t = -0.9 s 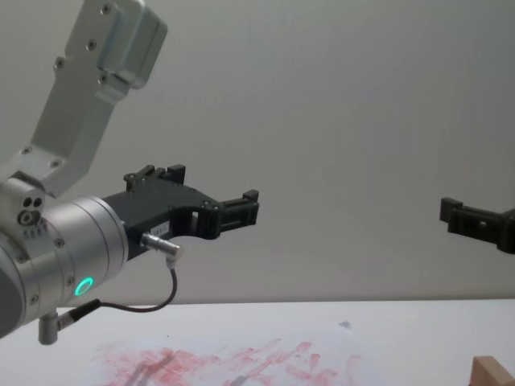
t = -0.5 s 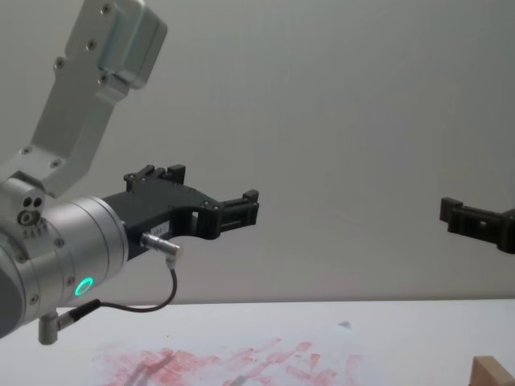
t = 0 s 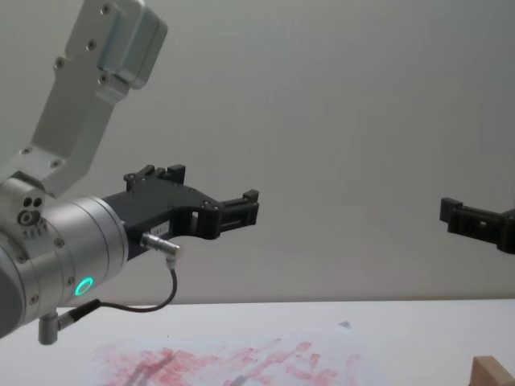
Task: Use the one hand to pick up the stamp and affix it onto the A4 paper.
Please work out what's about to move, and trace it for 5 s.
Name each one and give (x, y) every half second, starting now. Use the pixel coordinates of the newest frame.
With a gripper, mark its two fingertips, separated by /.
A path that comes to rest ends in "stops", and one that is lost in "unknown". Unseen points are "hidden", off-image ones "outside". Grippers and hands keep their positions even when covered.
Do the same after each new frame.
wooden block stamp: (493, 383) (493, 383) (493, 383) (493, 383) (493, 383) (493, 383) (491, 383) (479, 375) (448, 329) (380, 292) (323, 318)
robot's right gripper: (446, 200)/outside (463, 209)/outside outside (513, 339)/outside (477, 364)/outside (460, 367)/outside (470, 364)/(495, 358) (474, 362)/(489, 357) (440, 301)/(454, 296) (371, 261)/(384, 256) (311, 297)/(322, 293)

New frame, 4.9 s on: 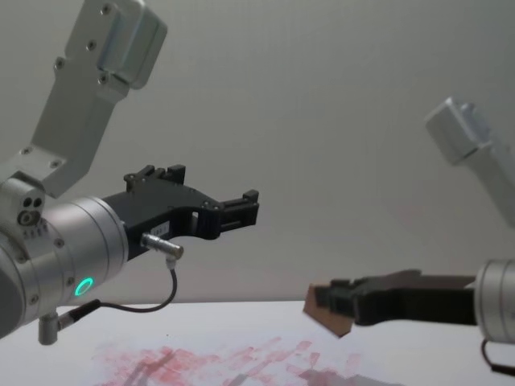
wooden block stamp: (328, 310) (302, 351) (281, 382) (284, 361) (319, 302) (399, 287) (456, 314) (483, 348) hidden hidden hidden
robot's right gripper: (321, 285)/(332, 280) (286, 351)/(296, 346) (273, 374)/(283, 368) (275, 347)/(285, 341) (305, 272)/(316, 266) (385, 252)/(397, 248) (476, 299)/(489, 295) (489, 329)/(503, 325) (487, 352)/(500, 348) (484, 361)/(501, 356) (467, 369)/(513, 354)

